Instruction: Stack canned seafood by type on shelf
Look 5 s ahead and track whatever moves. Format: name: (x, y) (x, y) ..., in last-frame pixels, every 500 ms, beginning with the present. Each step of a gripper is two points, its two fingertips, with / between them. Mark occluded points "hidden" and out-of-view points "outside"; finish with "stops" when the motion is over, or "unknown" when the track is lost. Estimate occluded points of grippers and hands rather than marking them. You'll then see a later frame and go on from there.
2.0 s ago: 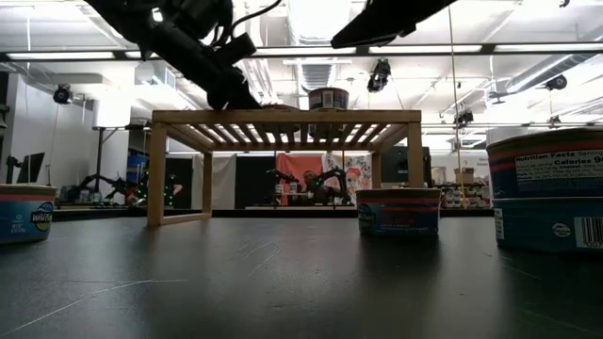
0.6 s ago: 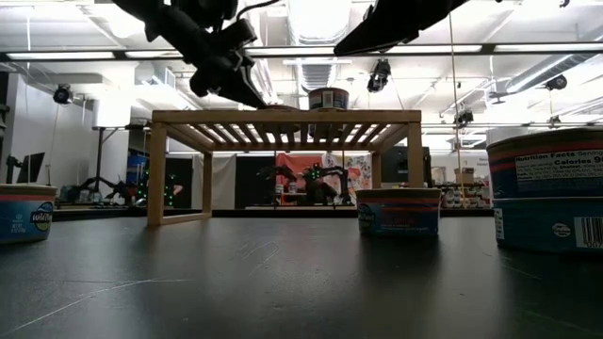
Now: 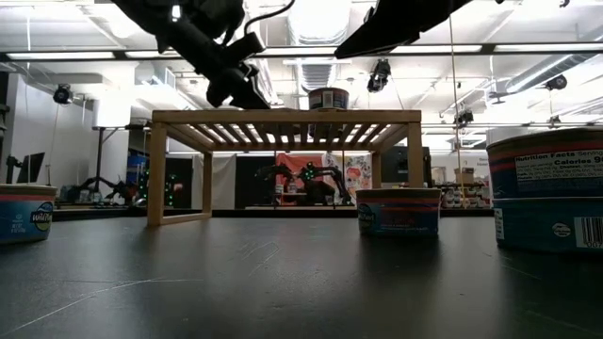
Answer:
left gripper: (269, 112)/(271, 109) (272, 112)/(274, 109) (275, 107)/(277, 105) (271, 83)/(273, 79) (251, 49)/(253, 43) (243, 46)/(244, 39) (249, 64)/(251, 56) (253, 70)/(256, 61) (232, 56)/(238, 50) (196, 34)/(205, 33) (124, 59)/(138, 56)
right gripper: (334, 53)/(337, 58) (335, 53)/(337, 59) (335, 56)/(338, 61) (339, 63)/(343, 68) (350, 50)/(354, 57) (363, 68)/(367, 74) (413, 100)/(418, 105) (521, 124)/(530, 126) (554, 137)/(566, 137) (524, 141)/(537, 141) (439, 115)/(447, 120)

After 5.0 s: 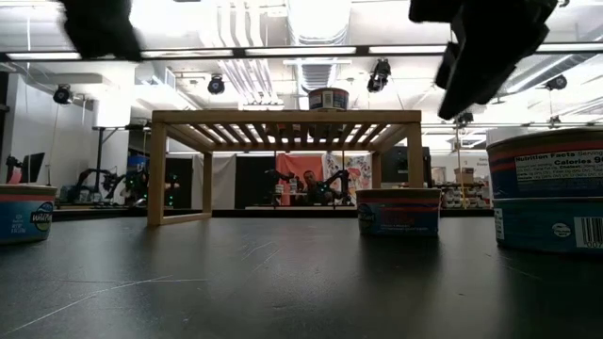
green seafood can: hidden hidden hidden hidden hidden (40, 234) (126, 229) (169, 227) stops
left gripper: (124, 59)/(138, 56) outside (47, 60)/(49, 44) (4, 40)/(8, 19) outside outside (129, 170)/(136, 161) (103, 131)/(110, 121) (66, 133)/(75, 121) (115, 166)/(123, 153) (111, 194)/(122, 183)
right gripper: (439, 115)/(447, 120) (431, 103)/(439, 108) (382, 66)/(389, 76) (241, 60)/(251, 77) (170, 84)/(183, 105) (174, 112)/(185, 132) (228, 130)/(238, 145) (261, 107)/(270, 119) (265, 88)/(273, 102) (241, 128)/(251, 142) (236, 133)/(246, 147)

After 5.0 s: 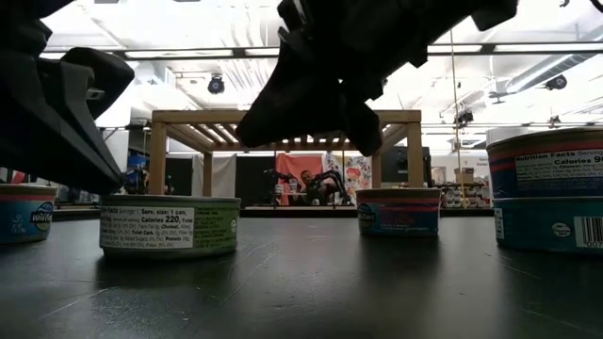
green seafood can: (169, 227) (168, 227) (165, 224) (161, 219) (142, 199) (118, 186) (97, 185) (169, 144) (240, 103) (260, 64) (278, 43)
left gripper: (111, 194)/(122, 183) (104, 197)/(115, 186) (97, 199)/(107, 186) (92, 202)/(103, 189) (81, 220)/(92, 207) (72, 237)/(84, 223) (66, 247)/(79, 231) (99, 170)/(107, 159) (132, 94)/(136, 88) outside outside
right gripper: (236, 133)/(246, 147) (224, 137)/(253, 165) (203, 138)/(242, 175) (197, 166)/(239, 204) (177, 157)/(223, 203) (128, 150)/(187, 192) (68, 162)/(141, 188) (154, 130)/(202, 149) (239, 98)/(263, 109) (262, 56)/(276, 71) (282, 34)/(288, 50)

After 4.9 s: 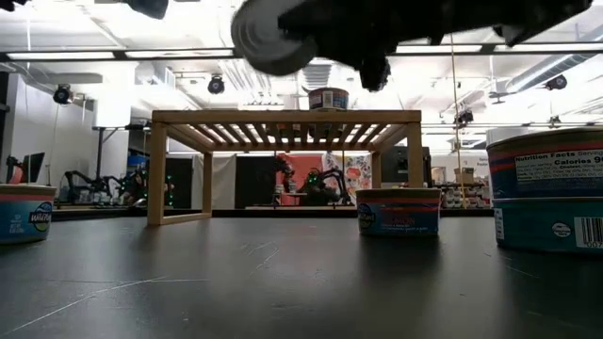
green seafood can: (275, 34) (290, 55) (288, 49) (287, 44) (286, 39) (285, 34) (283, 35) (263, 33) (239, 30) (224, 25) (224, 21)
left gripper: outside (232, 19)/(235, 2) (241, 31)/(232, 27) (252, 24)/(242, 30) (263, 17)/(253, 32) (274, 9)/(264, 34) (273, 14)/(264, 36) (267, 15)/(254, 39) (260, 16)/(243, 42) (239, 29)/(228, 26) (215, 51)/(217, 0)
right gripper: (280, 22)/(286, 40) (295, 49)/(301, 62) (297, 47)/(301, 59) (296, 40)/(300, 55) (294, 33)/(299, 50) (293, 26)/(298, 45) (301, 30)/(312, 59) (308, 20)/(315, 43) (315, 8)/(316, 20) (316, 0)/(315, 8) (295, 3)/(292, 25)

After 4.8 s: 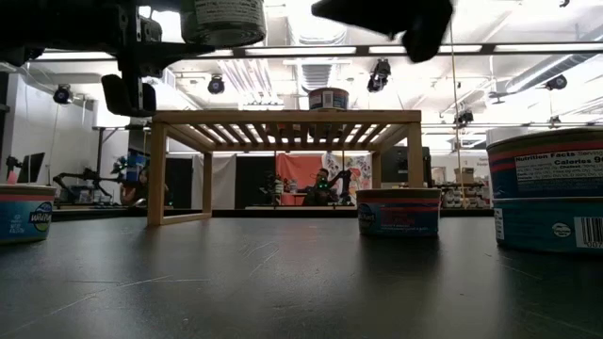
green seafood can: (223, 20) (225, 24) (226, 28) (229, 30) (252, 31) (294, 24) (293, 32) (277, 39) (258, 42) (239, 46) (231, 61)
left gripper: (215, 49)/(217, 0) (216, 55)/(218, 1) (217, 59)/(219, 5) (219, 63)/(213, 0) (221, 54)/(207, 0) (221, 17)/(207, 0) (247, 26)/(245, 8) (253, 36)/(257, 15) (240, 39)/(247, 20) (228, 42)/(236, 26) (225, 58)/(232, 43)
right gripper: (311, 0)/(312, 10) (271, 6)/(262, 48) (252, 9)/(244, 57) (253, 13)/(245, 51) (271, 12)/(267, 48) (309, 4)/(307, 33) (310, 12)/(309, 40) (310, 22)/(309, 48) (315, 31)/(314, 54) (320, 40)/(318, 59) (323, 44)/(321, 61)

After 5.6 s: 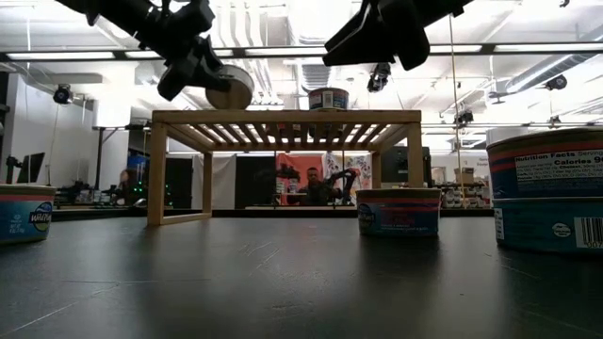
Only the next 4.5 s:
green seafood can: (230, 89) (231, 94) (231, 100) (232, 105) (231, 108) (230, 111) (229, 114) (227, 117) stops
left gripper: (229, 88)/(232, 73) (234, 95)/(235, 79) (238, 103)/(239, 86) (243, 111)/(242, 93) (238, 113)/(239, 97) (234, 114)/(235, 100) (228, 105)/(230, 95) (221, 90)/(224, 83) (218, 83)/(221, 80) (218, 92)/(221, 88)
right gripper: (325, 46)/(323, 61) (326, 47)/(324, 62) (326, 48)/(324, 62) (327, 49)/(325, 63) (327, 49)/(325, 63) (327, 49)/(325, 63) (327, 49)/(325, 63) (327, 49)/(325, 63) (331, 53)/(330, 65) (341, 62)/(342, 68)

